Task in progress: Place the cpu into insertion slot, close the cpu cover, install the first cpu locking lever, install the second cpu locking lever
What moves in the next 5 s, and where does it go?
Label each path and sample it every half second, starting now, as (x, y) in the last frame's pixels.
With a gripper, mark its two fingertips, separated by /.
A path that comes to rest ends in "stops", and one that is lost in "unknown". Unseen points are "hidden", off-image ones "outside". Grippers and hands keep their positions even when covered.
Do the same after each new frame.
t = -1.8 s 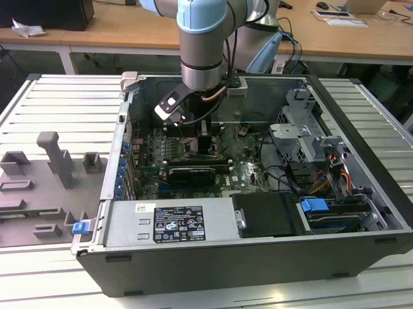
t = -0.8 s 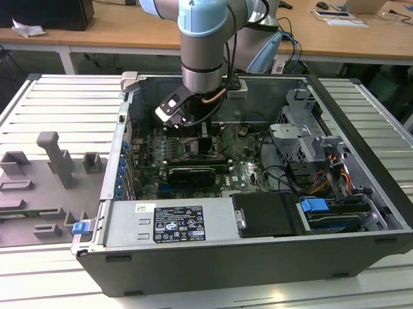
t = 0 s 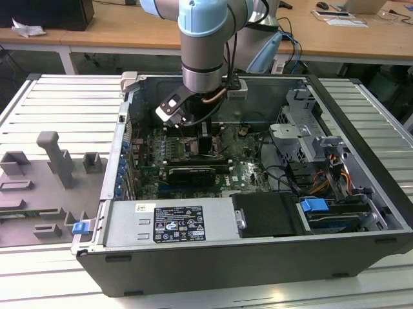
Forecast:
gripper: (204, 156)/(202, 141) (204, 156)/(202, 140) (204, 155)/(202, 140) (204, 152)/(202, 137) (204, 150)/(202, 135) (204, 146)/(203, 135) (204, 142)/(203, 138) (204, 140)/(204, 139) (204, 139)/(204, 139) stops

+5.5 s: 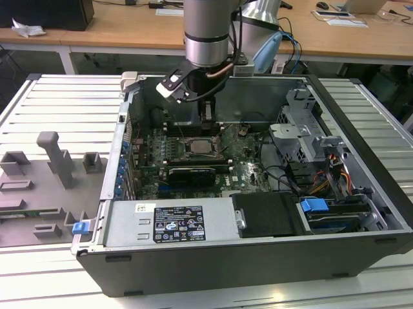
gripper: (205, 136)/(205, 135) (206, 135)/(206, 135) (207, 132)/(207, 132) (207, 131)/(207, 131) (208, 131)/(208, 131) (209, 129)/(209, 129) (217, 128)/(216, 128) (224, 128)/(224, 128) (227, 128)/(227, 128) (231, 128)/(231, 128) (236, 128)/(236, 128)

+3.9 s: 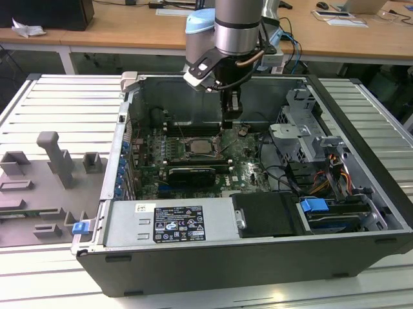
gripper: (227, 128)/(227, 128) (231, 128)/(231, 128) (235, 128)/(235, 128) (239, 129)/(239, 129) (242, 129)/(242, 129) (244, 130)/(244, 130) (243, 132)/(243, 132) (240, 133)/(240, 132) (238, 133)/(238, 133) stops

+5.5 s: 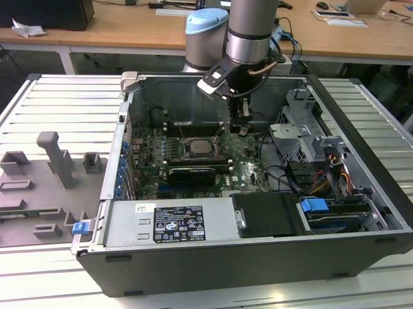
metal CPU socket cover: (219, 136) (219, 136) (218, 135) (217, 135) (216, 135) (216, 135) (215, 135) (202, 147) stops
gripper: (235, 133)/(235, 133) (234, 133)/(234, 133) (233, 133)/(233, 133) (232, 133)/(232, 133) (230, 133)/(230, 133) (228, 133)/(228, 133) (224, 133)/(224, 133) (220, 133)/(220, 133) (214, 134)/(214, 134) (211, 135)/(211, 135) (208, 136)/(208, 136)

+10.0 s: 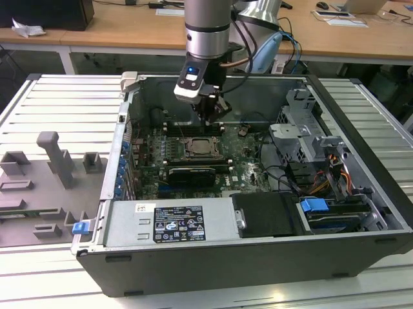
gripper: (207, 133)/(206, 133) (207, 132)/(207, 132) (208, 132)/(207, 132) (208, 132)/(208, 132) (208, 131)/(208, 131) (208, 128)/(208, 128) (208, 128)/(208, 128) (208, 128)/(208, 128) (206, 128)/(205, 128) (202, 124)/(202, 124) (202, 123)/(201, 123)

